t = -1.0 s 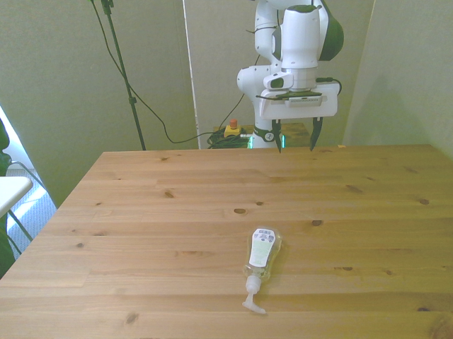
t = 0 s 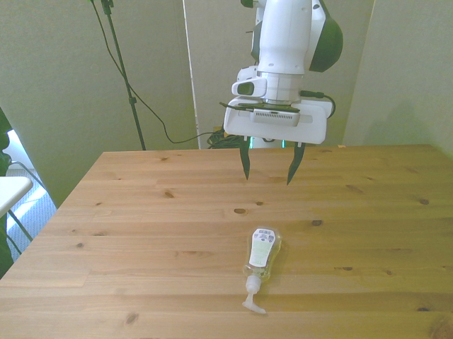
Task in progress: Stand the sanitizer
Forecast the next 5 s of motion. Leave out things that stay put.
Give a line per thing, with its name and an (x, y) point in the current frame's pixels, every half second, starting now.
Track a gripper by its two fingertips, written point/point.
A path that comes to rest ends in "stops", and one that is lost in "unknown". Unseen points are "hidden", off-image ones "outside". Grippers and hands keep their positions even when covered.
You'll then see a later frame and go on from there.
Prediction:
clear sanitizer pump bottle: (261, 261) (261, 261) (261, 261) (261, 261) (261, 261) (261, 261) (261, 261) (258, 261) (260, 267) (271, 268) (282, 261)
robot gripper: (247, 179)/(287, 185) (245, 202)/(288, 209) (244, 251)/(293, 261) (243, 282)/(292, 295) (237, 293)/(285, 308) (231, 295)/(276, 310) (235, 298)/(261, 308) (237, 300)/(247, 304) (235, 298)/(245, 303) (251, 275)/(261, 279) (270, 248)/(281, 252)

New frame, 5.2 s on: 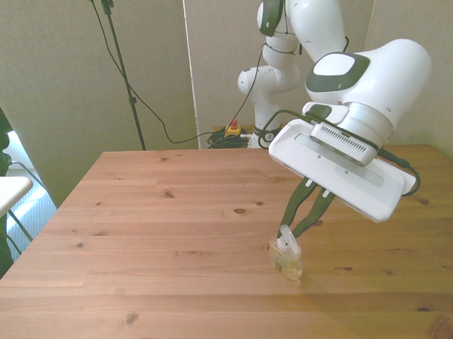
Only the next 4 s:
robot gripper: (277, 238)/(289, 242) (278, 233)/(288, 238) (278, 228)/(287, 233) (278, 222)/(288, 230) (274, 215)/(294, 231) (271, 209)/(306, 236) (275, 202)/(318, 229) (273, 188)/(319, 208) (274, 182)/(319, 196)

